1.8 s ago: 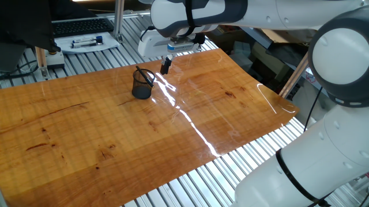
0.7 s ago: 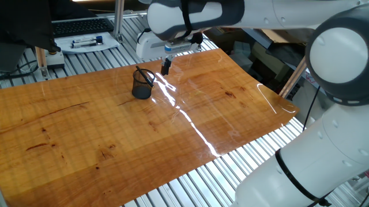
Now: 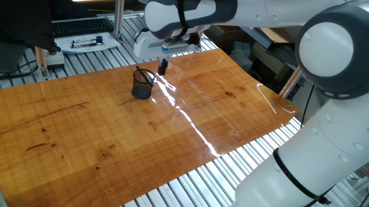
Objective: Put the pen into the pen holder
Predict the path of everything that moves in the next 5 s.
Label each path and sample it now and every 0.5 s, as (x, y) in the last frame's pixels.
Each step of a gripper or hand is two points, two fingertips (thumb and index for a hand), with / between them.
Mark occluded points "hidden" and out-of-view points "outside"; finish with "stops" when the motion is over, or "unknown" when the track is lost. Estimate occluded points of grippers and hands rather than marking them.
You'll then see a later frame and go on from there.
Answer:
gripper: (162, 75)/(162, 75) (158, 77)/(158, 77) (157, 77)/(157, 77) (152, 80)/(152, 80) (152, 81)/(152, 81) (153, 81)/(153, 81) (147, 79)/(147, 79) (147, 77)/(147, 77) (146, 74)/(146, 74) (149, 75)/(149, 75) (151, 76)/(151, 76)

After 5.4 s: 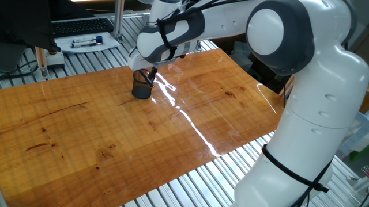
gripper: (151, 78)/(151, 78) (151, 80)/(151, 80) (152, 80)/(152, 80) (152, 81)/(152, 81) (151, 81)/(151, 81) (151, 81)/(151, 81) (151, 81)/(151, 81) (151, 81)/(151, 81) (159, 79)/(141, 84) (159, 80)/(140, 85) (158, 82)/(140, 87)

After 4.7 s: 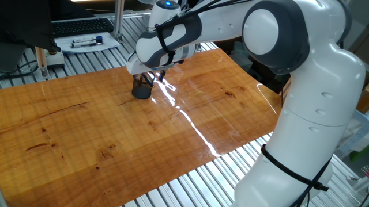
gripper: (159, 81)/(140, 85) (157, 83)/(139, 88) (157, 82)/(139, 86) (157, 82)/(139, 87) (158, 82)/(140, 87) (158, 83)/(140, 88) (158, 84)/(140, 89) (158, 84)/(140, 89) (158, 84)/(140, 89) (158, 84)/(140, 89) (150, 86)/(148, 87)

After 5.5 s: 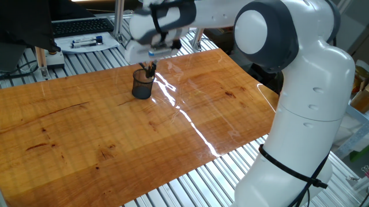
black pen: (145, 69) (145, 68) (146, 71) (147, 72) (147, 73) (148, 74) stops

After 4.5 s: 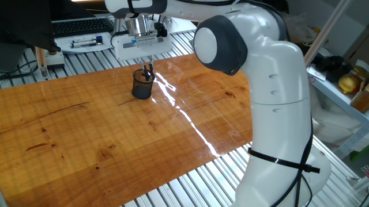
black pen: (147, 76) (147, 76) (147, 77) (147, 77) (147, 78) (146, 78) (146, 78) (144, 82) stops
gripper: (151, 80)/(149, 80) (151, 80)/(149, 80) (151, 81)/(149, 82) (151, 81)/(149, 81) (151, 81)/(150, 81) (151, 81)/(149, 82) (151, 81)/(149, 82) (151, 81)/(149, 82) (151, 81)/(149, 82) (159, 78)/(139, 83) (157, 72)/(137, 76)

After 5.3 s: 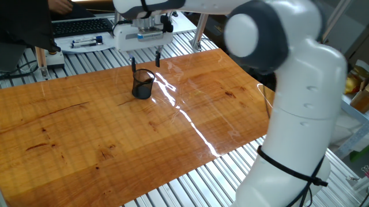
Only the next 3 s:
human hand: (69, 3)/(72, 7) (66, 5)/(70, 10) (63, 8)/(68, 13) (61, 9)/(67, 15) (63, 7)/(69, 13) (63, 7)/(69, 13) (73, 13)/(79, 16)
gripper: (156, 66)/(136, 70) (155, 62)/(135, 66) (155, 61)/(135, 65) (155, 61)/(135, 65) (155, 61)/(135, 65) (146, 63)/(144, 63) (148, 59)/(148, 59)

